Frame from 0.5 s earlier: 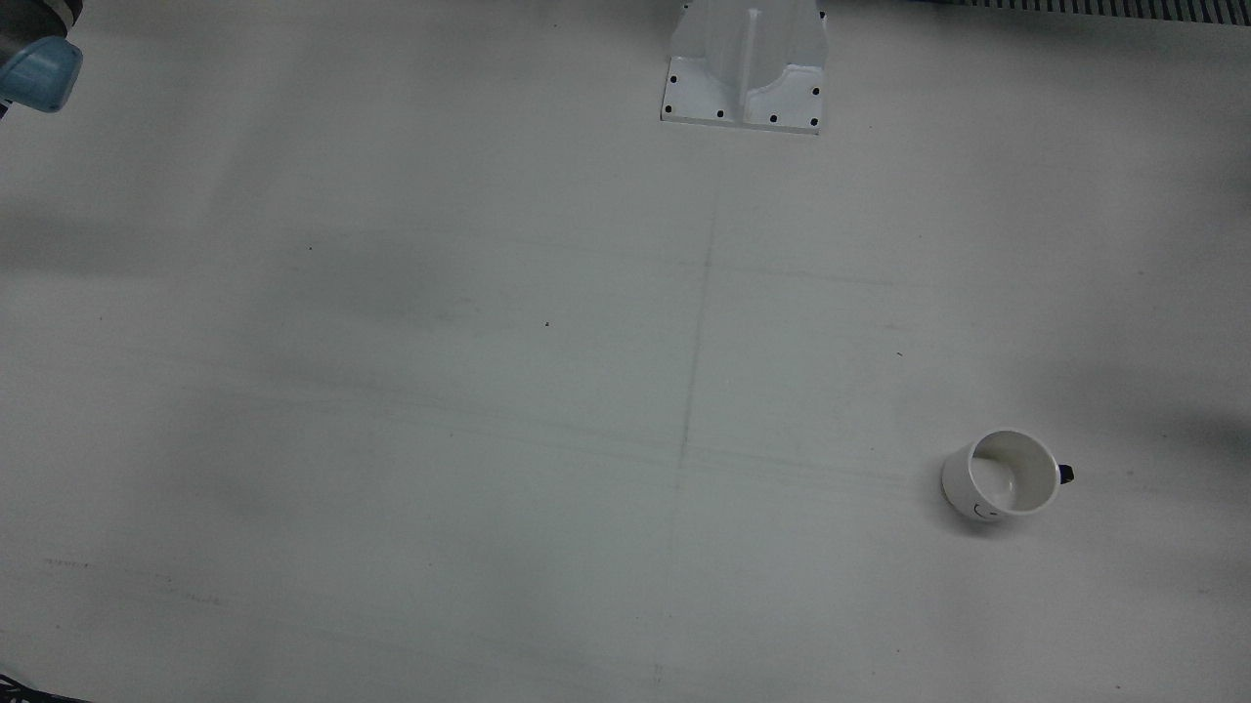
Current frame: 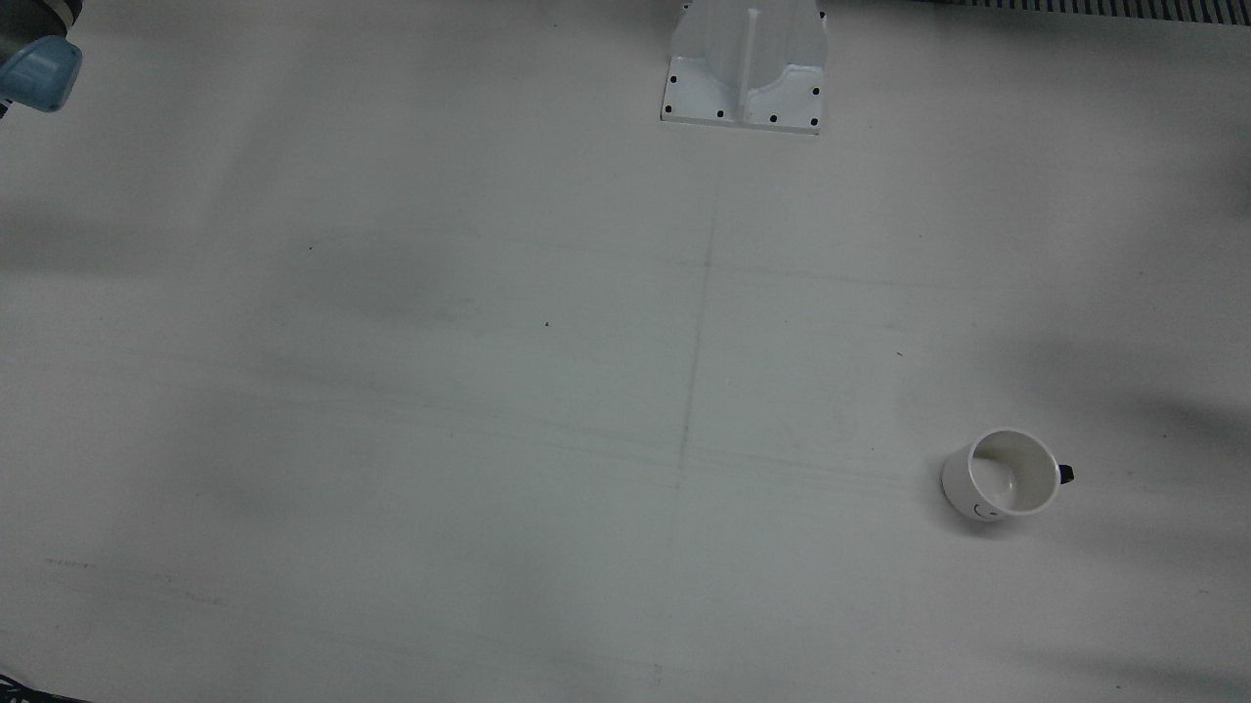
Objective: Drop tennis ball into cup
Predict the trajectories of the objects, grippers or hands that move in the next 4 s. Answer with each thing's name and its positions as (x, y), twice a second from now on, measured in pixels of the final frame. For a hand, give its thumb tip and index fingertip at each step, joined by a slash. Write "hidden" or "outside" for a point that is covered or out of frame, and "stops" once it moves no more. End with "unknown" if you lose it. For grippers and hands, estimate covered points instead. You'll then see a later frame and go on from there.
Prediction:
yellow tennis ball: hidden hidden (1140, 504) (1111, 488) (1078, 471) (1050, 473) (1029, 476) (1016, 479) (1003, 483)
five-fingered robot hand: outside outside (1054, 424)/(1050, 539) (1036, 411)/(1020, 530) (1020, 393)/(989, 518) (1046, 364)/(1004, 508) (1061, 348)/(1013, 502) outside outside

